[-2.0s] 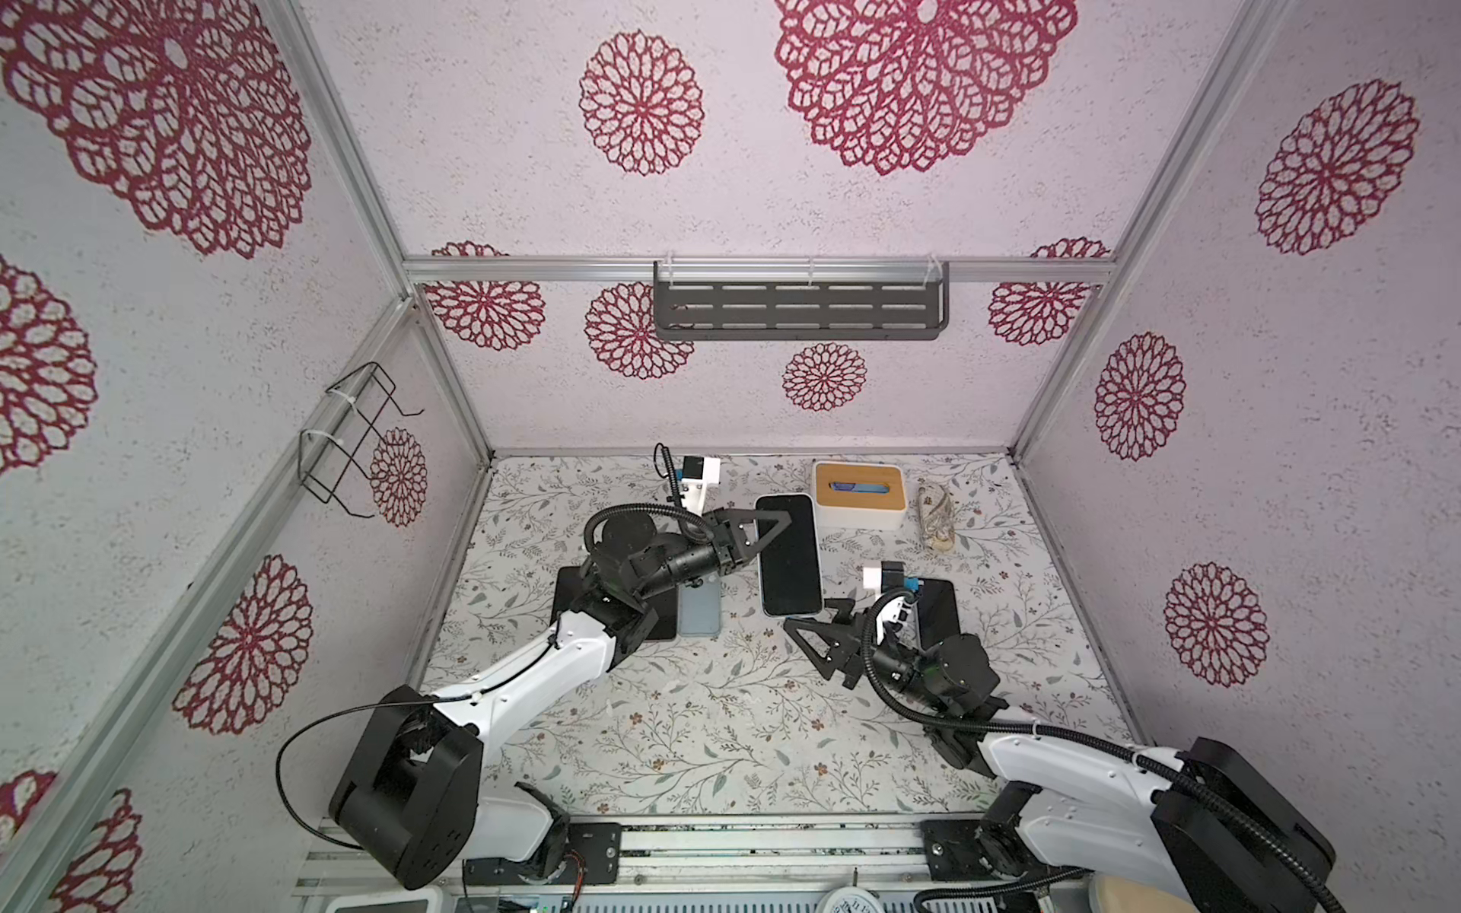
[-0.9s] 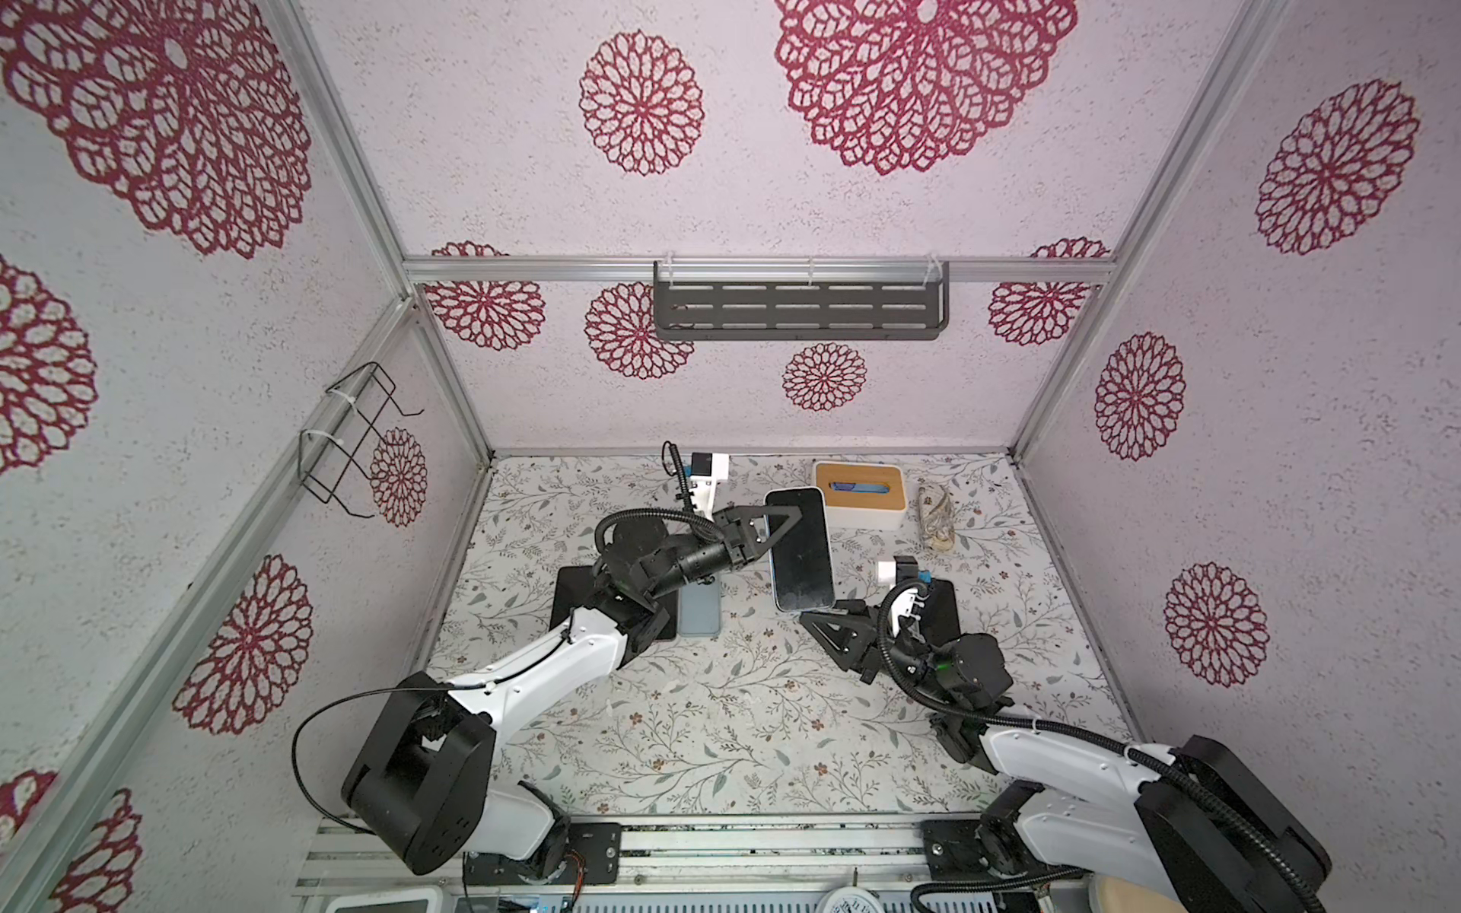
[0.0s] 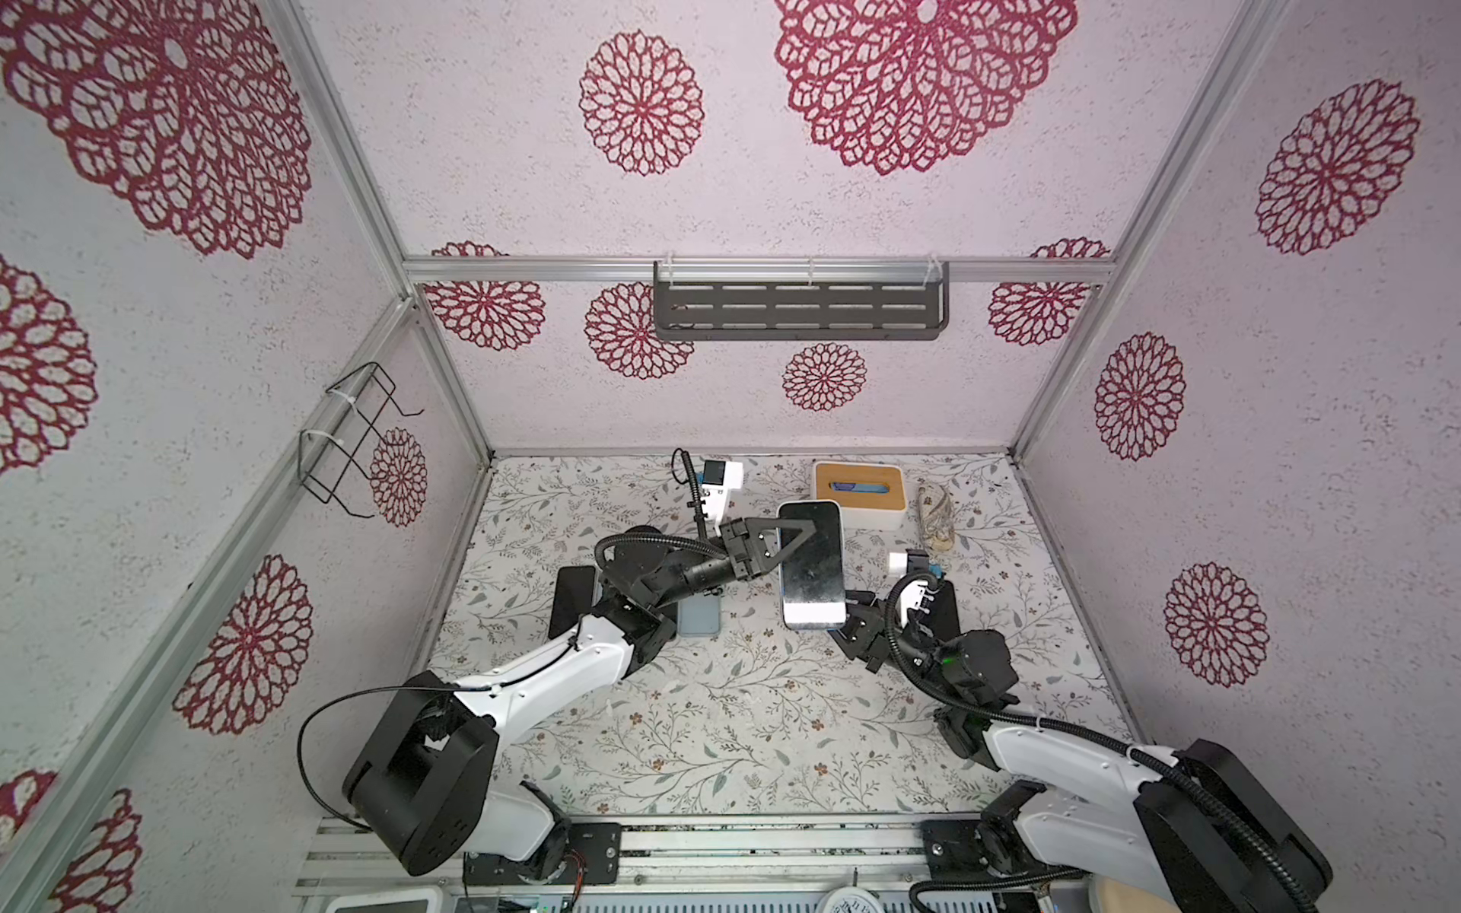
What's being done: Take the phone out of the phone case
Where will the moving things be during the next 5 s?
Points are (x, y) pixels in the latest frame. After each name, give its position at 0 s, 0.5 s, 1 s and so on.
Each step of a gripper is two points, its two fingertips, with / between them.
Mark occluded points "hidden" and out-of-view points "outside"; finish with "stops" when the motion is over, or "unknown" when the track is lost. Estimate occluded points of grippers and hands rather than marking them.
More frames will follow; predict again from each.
black smartphone: (810, 564) (806, 582) (817, 630) (822, 648) (827, 648) (831, 647) (831, 643) (833, 641) (824, 637) (769, 609) (744, 598)
light blue phone case: (810, 564) (806, 582) (817, 630) (822, 648) (830, 650) (837, 648) (836, 646) (838, 644) (840, 644) (836, 625) (810, 621)
robot's left gripper: (815, 531)/(815, 530) (809, 551)/(810, 549) (795, 616)/(812, 600) (788, 614)/(828, 609) (799, 655)/(833, 678) (810, 660)/(844, 687) (814, 667)/(843, 694) (821, 661)/(831, 671) (808, 657)/(813, 662) (755, 622)/(761, 626) (740, 606)/(744, 610)
robot's right gripper: (813, 602)/(813, 592) (815, 601)/(815, 600) (828, 646)/(829, 646) (831, 664)/(833, 664) (832, 663)/(834, 664) (835, 664)/(836, 664) (836, 661)/(837, 662) (835, 655)/(836, 656) (840, 659)/(841, 660) (847, 647)/(849, 648) (820, 636)/(821, 637)

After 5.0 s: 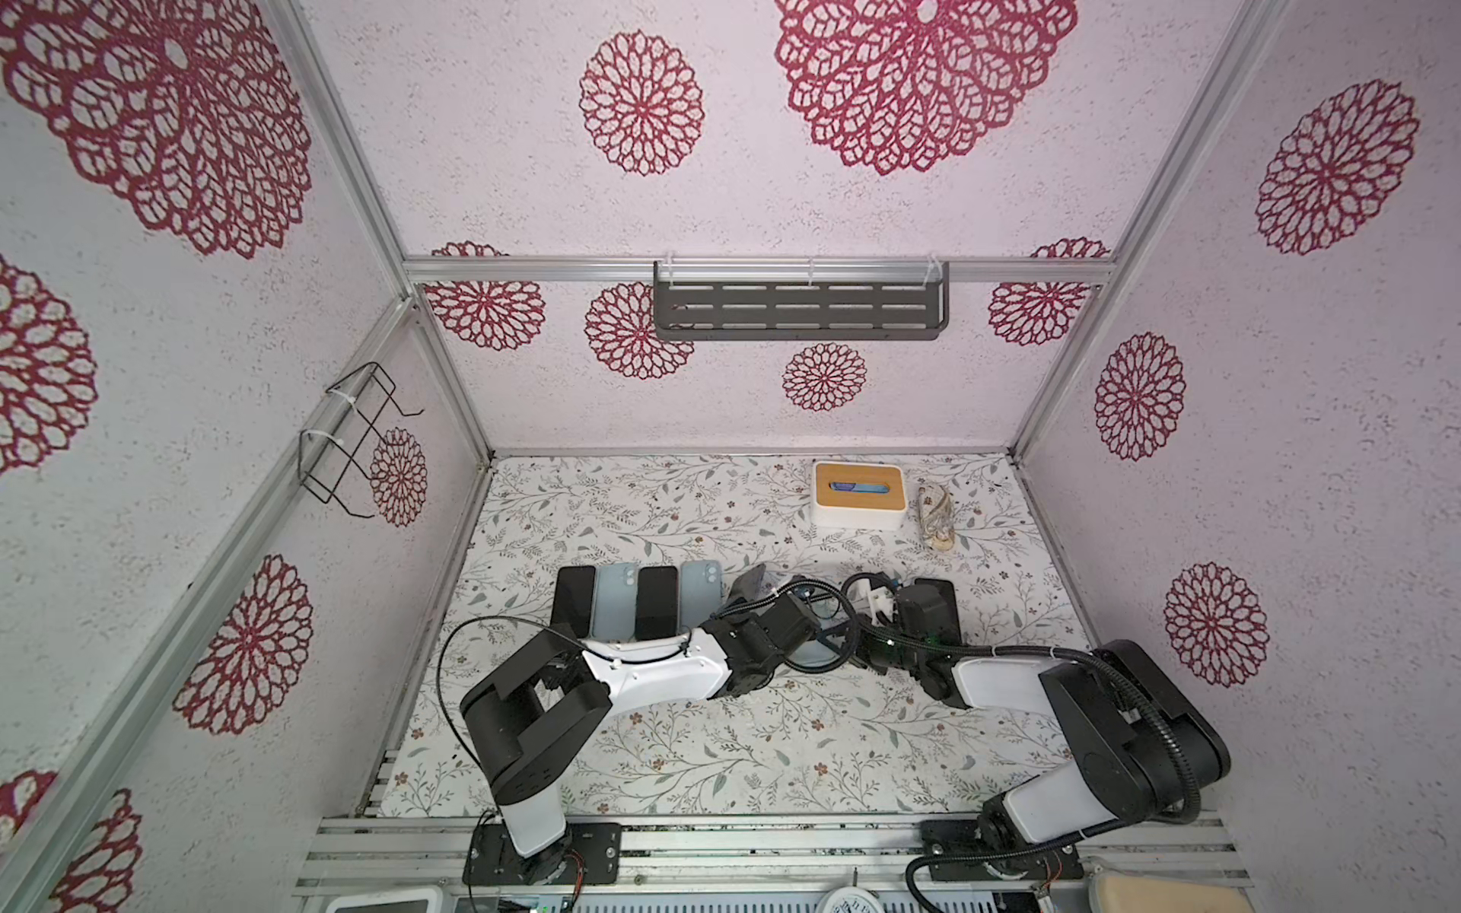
light blue phone case: (810, 621) (796, 603) (790, 593) (783, 587) stops
black smartphone: (938, 614) (938, 614) (938, 614) (938, 614) (938, 614) (938, 614) (938, 614) (938, 614) (918, 618) (875, 627) (849, 626)
light blue phone case: (938, 614) (938, 614) (938, 614) (938, 614) (938, 614) (938, 614) (938, 614) (938, 614) (918, 618) (875, 627) (849, 626)
robot's left gripper: (740, 606)/(744, 610) (748, 615)/(757, 629) (741, 598)/(770, 632) (685, 580)/(744, 603) (641, 589)/(708, 598) (693, 587)/(755, 600) (697, 588)/(758, 600) (691, 584)/(748, 584) (726, 589)/(775, 577) (789, 612)/(823, 589) (824, 604)/(843, 589)
robot's right gripper: (820, 636)/(821, 637) (808, 616)/(810, 617) (805, 611)/(806, 612) (788, 596)/(789, 597) (788, 584)/(820, 596) (917, 605)/(974, 616) (911, 623)/(965, 631) (913, 621)/(957, 625) (906, 621)/(945, 623) (856, 636)/(888, 638) (832, 633)/(858, 633)

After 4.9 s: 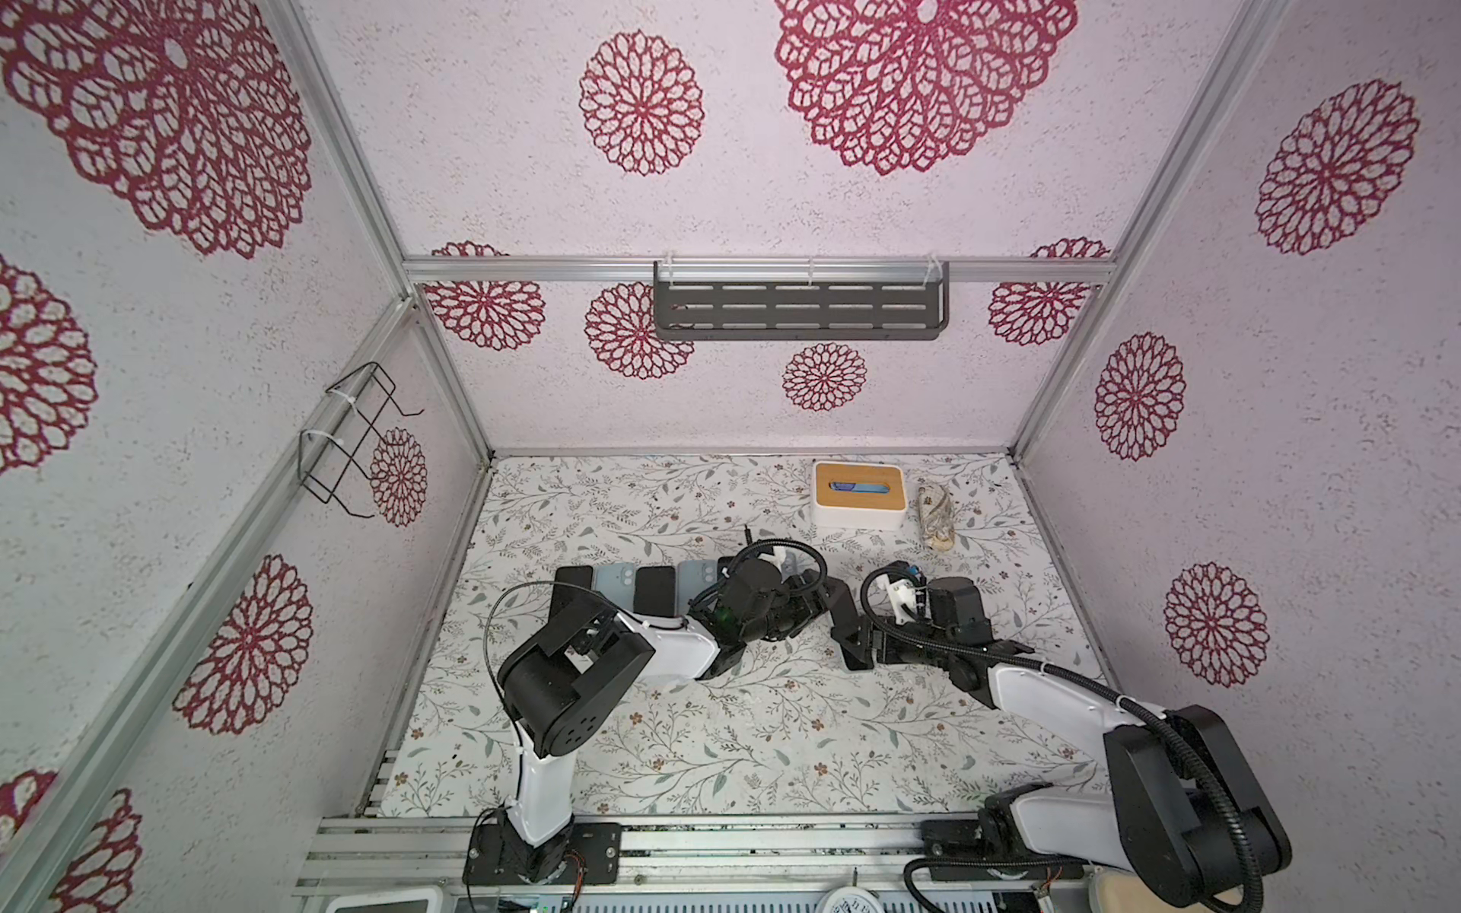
black smartphone: (849, 625) (845, 628) (786, 563) (767, 542) (765, 543) (762, 544) (758, 546) (749, 545) (735, 564) (748, 589) (757, 593)
light blue phone case: (849, 625) (845, 628) (786, 563) (767, 542) (765, 543) (762, 545) (758, 547) (749, 547) (735, 565) (748, 589) (757, 593)
robot's left gripper: (823, 605)/(845, 587) (828, 604)/(831, 601) (754, 543)/(757, 541) (735, 524)/(737, 521) (737, 523)/(739, 521) (738, 524)/(739, 522) (742, 524)/(743, 520) (720, 523)/(720, 519) (732, 527)/(735, 528) (754, 557)/(757, 559) (762, 558)/(764, 560)
robot's right gripper: (833, 632)/(859, 633) (832, 630)/(858, 632) (837, 609)/(853, 605) (804, 618)/(804, 606) (780, 607)/(778, 600) (778, 602)/(777, 599) (776, 600)/(777, 598) (801, 623)/(821, 603) (786, 655)/(794, 616) (767, 670)/(768, 643) (763, 662)/(762, 650)

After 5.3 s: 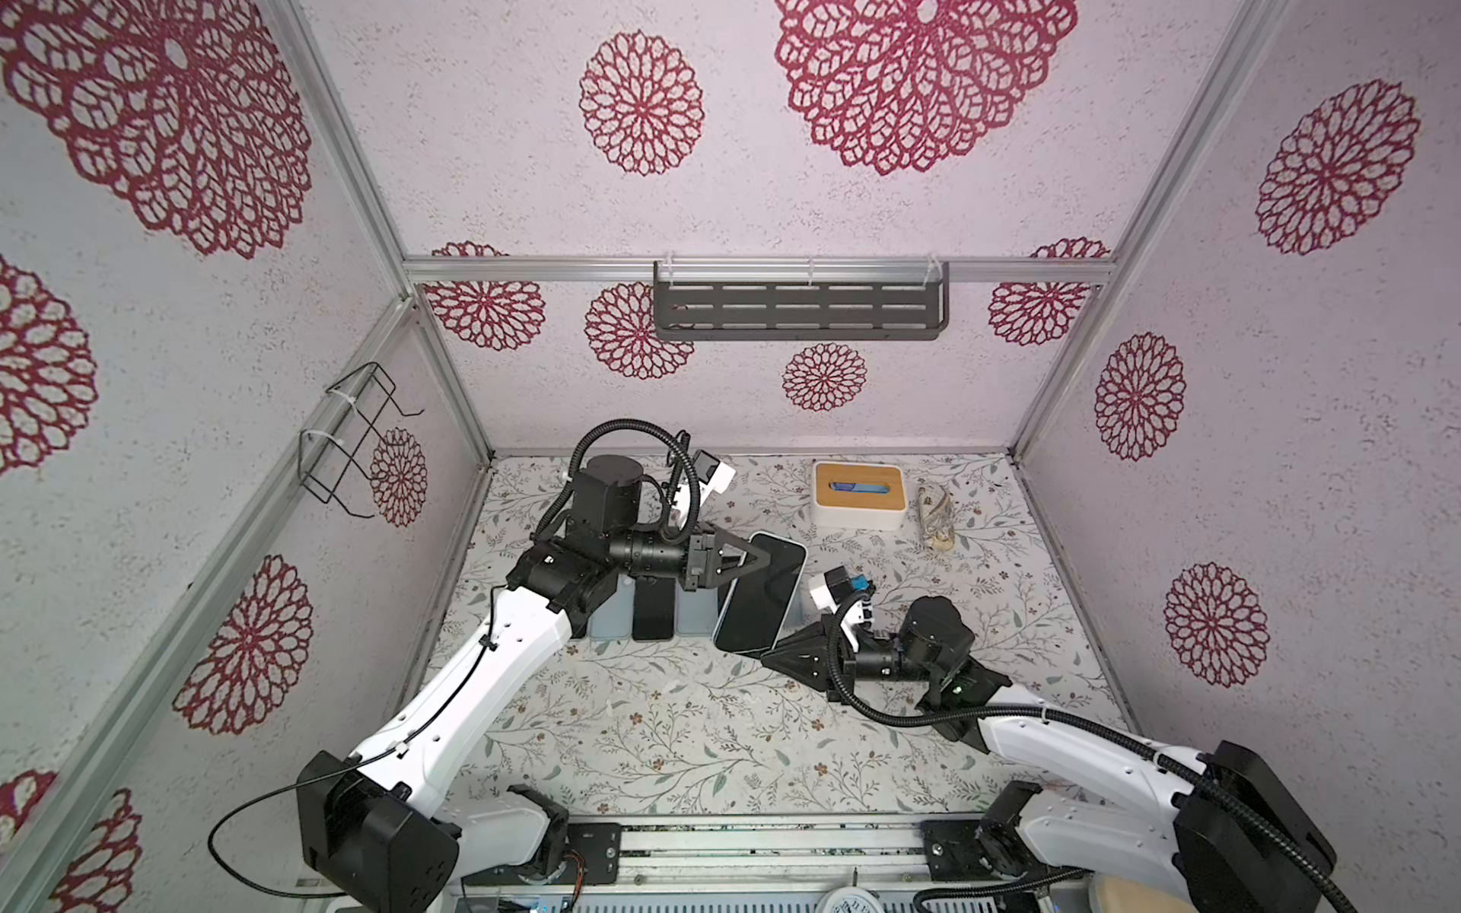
black smartphone: (760, 593) (774, 590) (774, 591) (772, 583) (772, 580) (769, 578) (770, 581) (780, 593) (802, 611) (832, 619) (840, 623)
light blue phone case: (760, 593) (774, 590) (774, 591) (772, 583) (772, 580) (769, 578) (770, 581) (780, 593) (802, 611) (831, 624) (839, 631)
robot's left gripper: (765, 556)/(768, 558) (797, 554)/(799, 554) (791, 556)/(792, 554) (787, 539)/(788, 539) (787, 536)/(788, 535) (786, 534)/(788, 533) (790, 539)/(792, 539) (787, 548)/(789, 548) (793, 585)/(806, 576) (787, 580)/(823, 577) (806, 626)/(840, 664)
robot's right gripper: (762, 661)/(762, 656) (767, 656)/(768, 650) (797, 674)/(805, 640) (791, 645)/(796, 618) (784, 637)/(788, 615) (780, 635)/(783, 614) (771, 629)/(774, 612) (773, 628)/(774, 624) (802, 642)/(803, 641) (829, 652)/(830, 652) (835, 652)/(835, 652)

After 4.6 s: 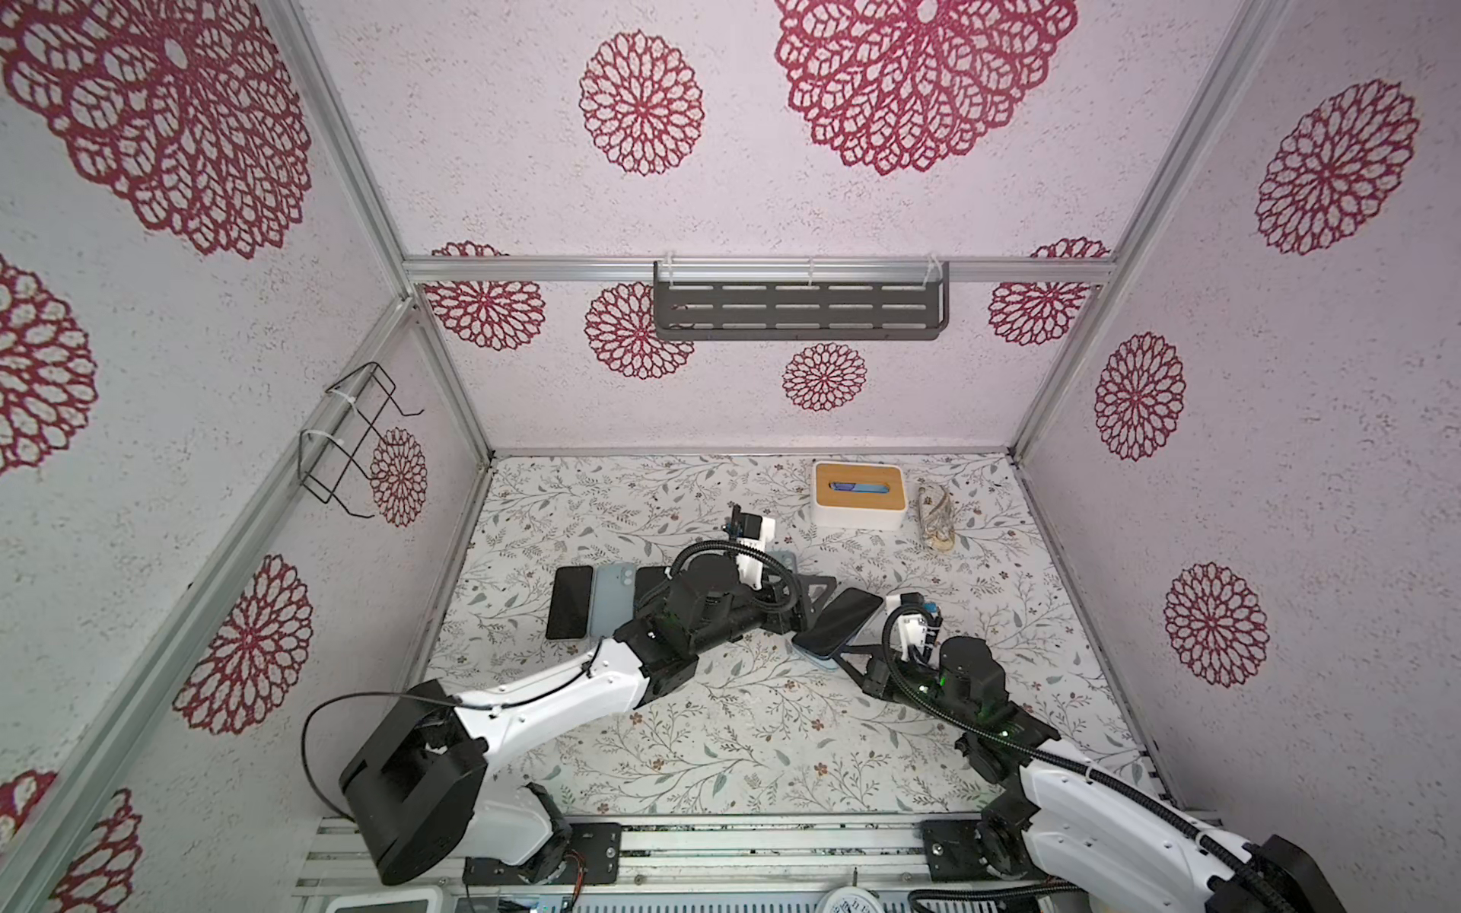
black smartphone: (838, 621) (840, 623) (839, 636) (837, 640) (832, 623) (827, 606) (822, 596) stops
light blue phone case: (836, 628) (840, 632) (846, 644) (855, 645) (883, 619) (912, 592) (928, 588) (942, 590) (946, 590) (926, 598) (890, 600)
robot's left gripper: (793, 576)/(834, 584) (807, 633)/(839, 675) (821, 632)/(839, 662) (829, 644)/(833, 651) (826, 626)/(830, 632) (830, 607)/(833, 613) (842, 598)/(845, 603) (827, 595)/(829, 599) (830, 596)/(836, 614) (823, 575)/(846, 604) (671, 545)/(734, 565)
robot's right gripper: (832, 651)/(833, 651) (835, 652)/(835, 652) (833, 657)/(833, 657) (833, 661)/(834, 661) (849, 662)/(850, 663) (899, 637)/(900, 638) (924, 636)/(925, 636) (935, 634)/(936, 635) (937, 631)/(938, 632) (932, 624)/(934, 625) (888, 630)/(889, 631)

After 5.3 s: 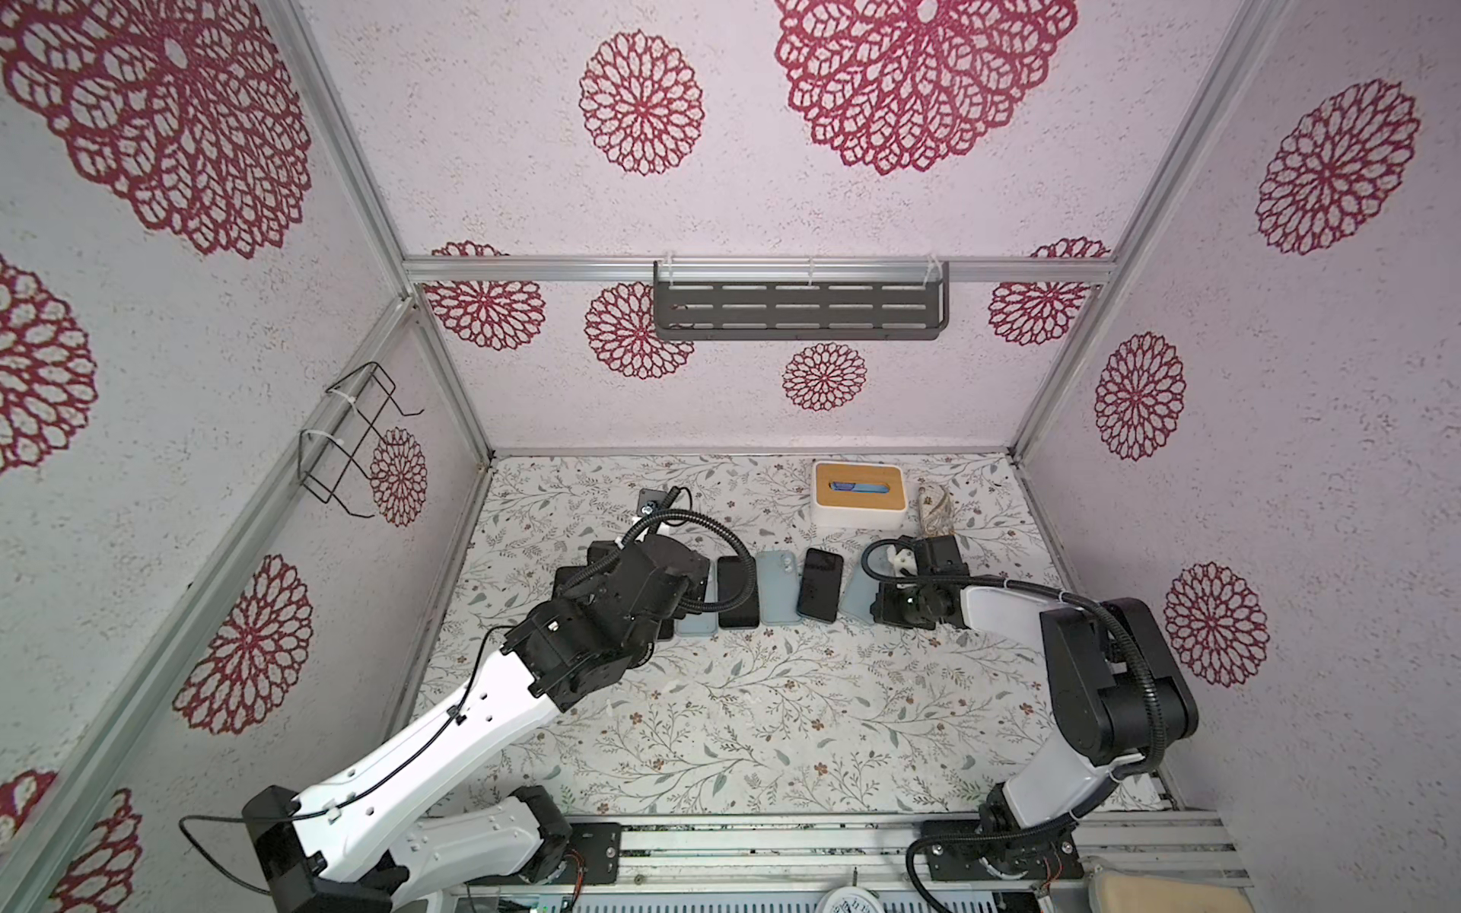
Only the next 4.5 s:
robot's left gripper: (624, 547)/(694, 558) (632, 573)/(699, 584) (710, 596)/(767, 605) (714, 591)/(772, 597) (680, 582)/(741, 586) (635, 593)/(698, 596) (625, 601)/(689, 604) stops
robot's right gripper: (873, 609)/(874, 610) (879, 608)/(881, 608) (879, 608)/(880, 608) (864, 609)/(881, 602) (856, 581)/(908, 569) (780, 586)/(828, 570) (787, 594)/(836, 578) (802, 590)/(851, 576) (801, 586)/(850, 577) (815, 572)/(865, 568)

